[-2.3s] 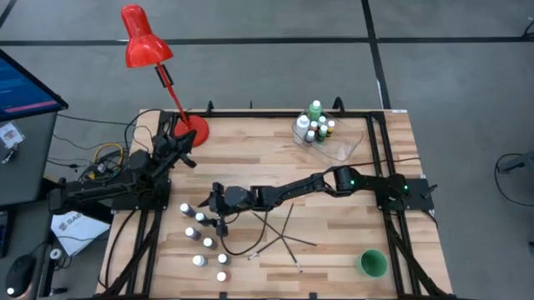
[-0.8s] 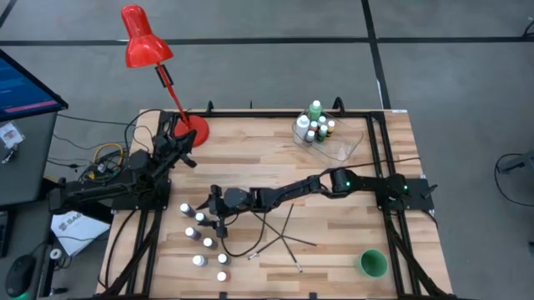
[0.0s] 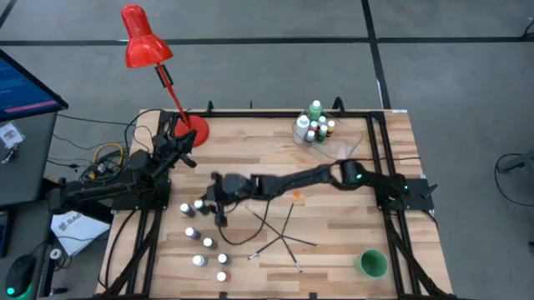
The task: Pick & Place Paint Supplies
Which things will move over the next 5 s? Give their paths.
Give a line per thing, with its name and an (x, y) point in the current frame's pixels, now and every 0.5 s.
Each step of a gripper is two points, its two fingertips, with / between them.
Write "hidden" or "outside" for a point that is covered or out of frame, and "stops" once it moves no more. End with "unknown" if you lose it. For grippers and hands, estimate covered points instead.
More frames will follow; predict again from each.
dark green paint bottle: (202, 207) (245, 172) (310, 157) (315, 151) (321, 144) stops
robot's right gripper: (197, 206)/(196, 200) (243, 173)/(243, 166) (305, 156)/(307, 151) (324, 132)/(329, 128) (322, 133)/(327, 130) (317, 134)/(322, 131) (314, 135)/(319, 132) (315, 132)/(323, 127) (315, 125)/(323, 119) (284, 183)/(287, 169) (240, 241)/(237, 223)

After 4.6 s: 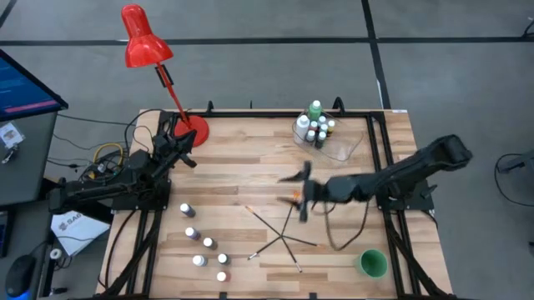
black paint bottle: (224, 259) (224, 259) (224, 259) (224, 259) (224, 259) (224, 259) (224, 259) (224, 258) (233, 245) (271, 198) (329, 152)
robot's right gripper: (276, 198)/(278, 182) (234, 249)/(229, 231) (219, 268)/(214, 252) (220, 271)/(215, 255) (220, 271)/(215, 255) (219, 266)/(214, 250) (221, 266)/(216, 250) (220, 261)/(217, 255) (226, 255)/(224, 248) (275, 188)/(275, 181) (335, 143)/(339, 138)

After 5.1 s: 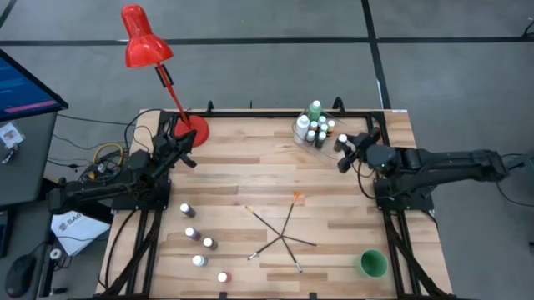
black paint bottle: (340, 142) (336, 141) (329, 142) (321, 145) (318, 146) stops
robot's right gripper: (338, 140)/(342, 136) (335, 137)/(340, 134) (325, 138)/(330, 135) (317, 142)/(322, 138) (315, 141)/(321, 137) (314, 140)/(321, 135) (296, 152)/(302, 140) (251, 215)/(252, 199) (217, 249)/(215, 232) (204, 251)/(201, 235) (205, 251)/(203, 236)

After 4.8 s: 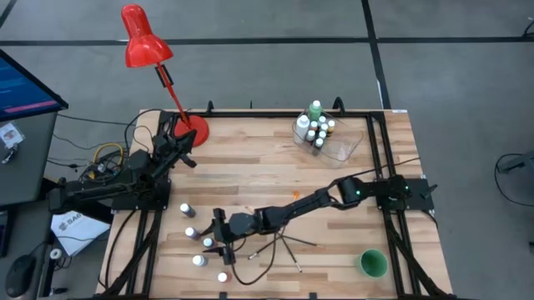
brown paint bottle: (210, 243) (210, 243) (210, 242) (255, 184) (326, 142) (345, 133) (343, 133) (340, 133) stops
robot's right gripper: (202, 251)/(200, 236) (204, 249)/(203, 237) (204, 245)/(203, 238) (243, 193)/(242, 186) (329, 132)/(334, 127) (343, 126)/(348, 124) (340, 128)/(346, 127) (338, 126)/(344, 126) (337, 125)/(344, 125) (336, 124)/(346, 124) (332, 118)/(344, 116)

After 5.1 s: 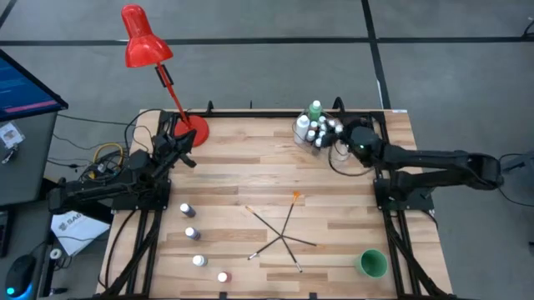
robot's right gripper: (324, 121)/(336, 116) (274, 177)/(279, 162) (223, 231)/(223, 213) (196, 262)/(193, 245) (193, 271)/(189, 254) (196, 262)/(192, 247) (209, 273)/(202, 257) (220, 298)/(211, 283) (220, 289)/(212, 274) (223, 286)/(217, 274) (220, 283)/(217, 277)

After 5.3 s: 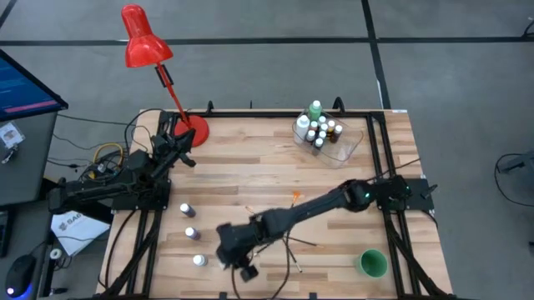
red paint bottle: (226, 262) hidden hidden (340, 143) (338, 142) stops
robot's right gripper: (224, 268)/(221, 261) (270, 194)/(269, 187) (318, 147)/(321, 141) (334, 130)/(339, 127) (330, 132)/(336, 130) (327, 134)/(333, 132) (324, 134)/(335, 131) (319, 131)/(329, 126) (270, 197)/(271, 183) (220, 251)/(217, 235) (201, 267)/(197, 247)

